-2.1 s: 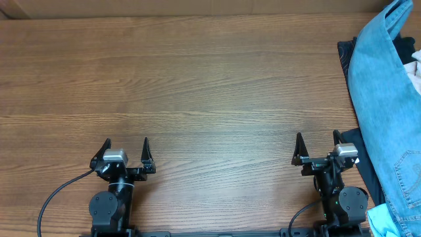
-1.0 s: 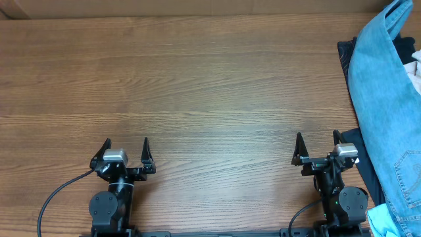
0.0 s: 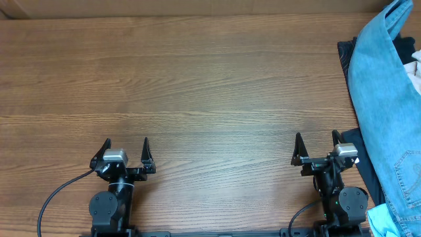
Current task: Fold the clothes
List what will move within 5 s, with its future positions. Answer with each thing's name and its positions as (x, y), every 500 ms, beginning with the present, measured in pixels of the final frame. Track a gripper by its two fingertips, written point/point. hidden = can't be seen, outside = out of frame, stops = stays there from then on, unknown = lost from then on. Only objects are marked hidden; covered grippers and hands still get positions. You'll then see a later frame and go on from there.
light blue jeans: (391, 113) (391, 113) (391, 113) (391, 113) (391, 113) (391, 112) (391, 112) (343, 103) (289, 92) (282, 91) (279, 89)
robot's left gripper: (111, 140)/(146, 139) (111, 142)/(146, 141) (107, 125)/(144, 123) (121, 123)/(155, 122) (121, 122)/(155, 121) (121, 121)/(155, 121) (121, 121)/(155, 121) (120, 117)/(154, 116) (115, 109)/(151, 109) (116, 114)/(151, 113) (116, 114)/(151, 113)
robot's right gripper: (298, 134)/(332, 131) (312, 131)/(349, 134) (327, 94)/(366, 102) (348, 118)/(381, 130) (368, 134)/(391, 145) (367, 137)/(388, 149) (377, 146)/(377, 146) (341, 98)/(341, 98) (246, 89)/(260, 87) (311, 116)/(329, 121) (311, 132)/(331, 136)

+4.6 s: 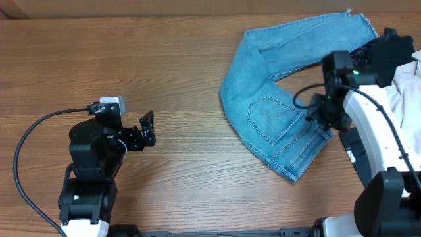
light blue jeans: (282, 91) (279, 89) (278, 88) (278, 88) (278, 88) (278, 83) (264, 88) (247, 96) (249, 92) stops
robot's left gripper: (116, 114)/(151, 113) (116, 114)/(151, 113) (116, 114)/(151, 113) (116, 114)/(151, 113) (116, 114)/(151, 113) (116, 114)/(151, 113) (116, 114)/(151, 113) (117, 117)/(152, 115) (131, 119)/(162, 119) stops
robot's right gripper: (313, 120)/(332, 126) (313, 132)/(327, 135) (314, 128)/(321, 129) (313, 130)/(325, 133) (316, 131)/(317, 131) (286, 96)/(286, 96) (176, 128)/(178, 126) (190, 108)/(208, 96) (223, 105)/(241, 96) (247, 129)/(267, 130) (230, 147)/(235, 148)

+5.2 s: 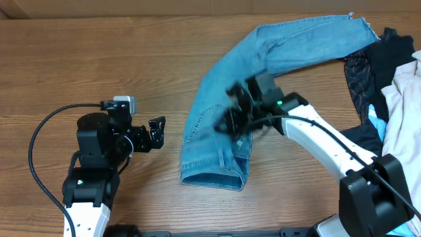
light blue jeans: (249, 92) (248, 92) (248, 92) (248, 92) (248, 92) (248, 92) (248, 92) (248, 92) (248, 92) (235, 91) (214, 89)
robot's left gripper: (132, 118)/(163, 119) (132, 119)/(163, 119) (167, 121)/(198, 132) (222, 144)/(248, 165) (223, 145)/(247, 155) (229, 146)/(248, 154) (225, 146)/(243, 155) (225, 146)/(241, 156) (225, 147)/(236, 155) (205, 132)/(206, 132) (109, 88)/(110, 88)
robot's right gripper: (213, 126)/(217, 126) (176, 113)/(185, 108) (268, 83)/(286, 87) (312, 95)/(332, 107) stops

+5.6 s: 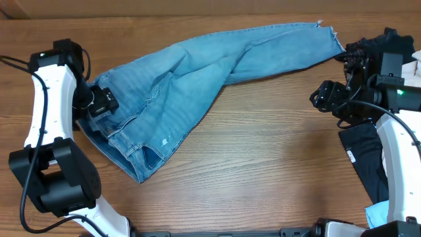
light blue jeans: (189, 87) (189, 87) (188, 86) (165, 77) (142, 71) (139, 72) (135, 80) (132, 88) stops
robot's left gripper: (82, 128)/(113, 112) (62, 112)/(91, 93) (73, 114)/(92, 102) (40, 57)/(42, 56) (50, 119)/(79, 100) (60, 145)/(86, 127) (41, 173)/(67, 153) (34, 182)/(59, 159) (35, 178)/(60, 156) (36, 174)/(63, 152) (36, 174)/(62, 152)
robot's right gripper: (310, 98)/(332, 108) (310, 101)/(332, 111) (310, 102)/(332, 112) (310, 101)/(332, 111) (310, 100)/(332, 110) (310, 101)/(332, 111) (313, 84)/(335, 93) (275, 59)/(293, 63) (227, 55)/(248, 65) (231, 51)/(250, 64) (239, 59)/(243, 62)

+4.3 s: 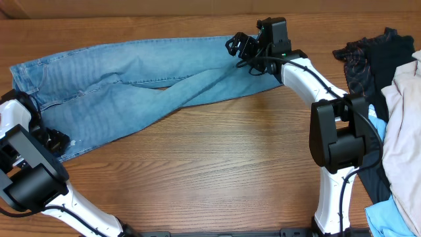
light blue jeans: (132, 87) (132, 87) (133, 87) (144, 91) (158, 99) (159, 100) (160, 100) (160, 96) (158, 90) (157, 84) (170, 98)
robot's left gripper: (37, 174)/(63, 152) (36, 174)/(63, 152) (36, 174)/(62, 152) (36, 173)/(62, 153) (41, 172)/(66, 151) (41, 172)/(67, 150) (41, 172)/(67, 150) (41, 171)/(67, 150) (41, 171)/(67, 150) (44, 170)/(70, 149) (45, 170)/(71, 148)
robot's right gripper: (228, 45)/(247, 56) (234, 56)/(248, 67) (241, 62)/(241, 62) (268, 87)/(268, 87) (289, 146)/(291, 147) (306, 159)/(309, 160) (303, 142)/(309, 145) (301, 114)/(322, 132) (297, 138)/(305, 145) (308, 59)/(308, 59) (330, 136)/(340, 141)

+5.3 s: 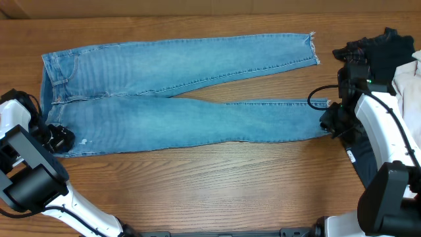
robot's left gripper: (46, 170)/(71, 148) (37, 163)/(62, 139) (33, 169)/(53, 141) (40, 167)/(52, 137) (50, 166)/(61, 140) (46, 167)/(55, 145) (52, 158)/(52, 157) (58, 168)/(58, 166) (58, 168)/(59, 166) (59, 169)/(59, 168) (43, 162)/(44, 161)
robot's right gripper: (330, 130)/(342, 138) (328, 128)/(342, 137) (328, 128)/(342, 137) (328, 128)/(342, 137) (328, 128)/(342, 137) (327, 128)/(342, 137) (327, 130)/(342, 139) (317, 135)/(332, 145) (313, 128)/(326, 138) (320, 125)/(322, 127) (353, 109)/(353, 110)

